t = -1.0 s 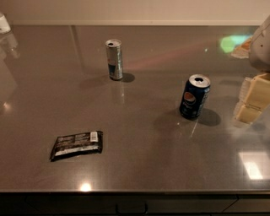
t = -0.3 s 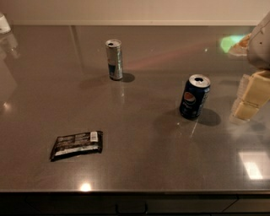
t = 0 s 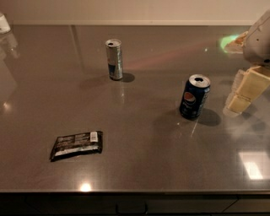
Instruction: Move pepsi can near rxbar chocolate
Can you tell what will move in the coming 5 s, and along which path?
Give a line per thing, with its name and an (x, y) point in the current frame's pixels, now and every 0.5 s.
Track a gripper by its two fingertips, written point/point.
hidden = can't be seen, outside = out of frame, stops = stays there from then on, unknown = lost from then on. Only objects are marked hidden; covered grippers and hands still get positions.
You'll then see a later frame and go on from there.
blue pepsi can: (195, 97) (195, 97) (195, 97) (195, 97) (194, 99) (195, 99) (189, 99) (178, 102) (162, 110) (146, 113) (135, 115)
robot gripper with beige fingers: (227, 113)/(225, 50) (210, 113)/(211, 58) (202, 115)/(205, 63) (192, 116)/(195, 68) (186, 111)/(189, 75) (184, 104)/(186, 82) (179, 103)/(180, 83) (168, 107)/(167, 86) (154, 115)/(151, 93) (136, 119)/(134, 97) (125, 122)/(122, 99)

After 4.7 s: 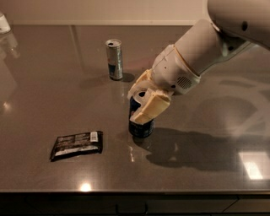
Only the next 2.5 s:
blue pepsi can: (141, 113) (132, 116) (124, 120) (118, 124) (114, 127) (114, 127)
robot gripper with beige fingers: (132, 120)/(129, 97) (122, 122)/(119, 100) (114, 126)/(111, 103) (107, 130)/(104, 107) (103, 134)/(100, 109) (102, 135)/(99, 107)

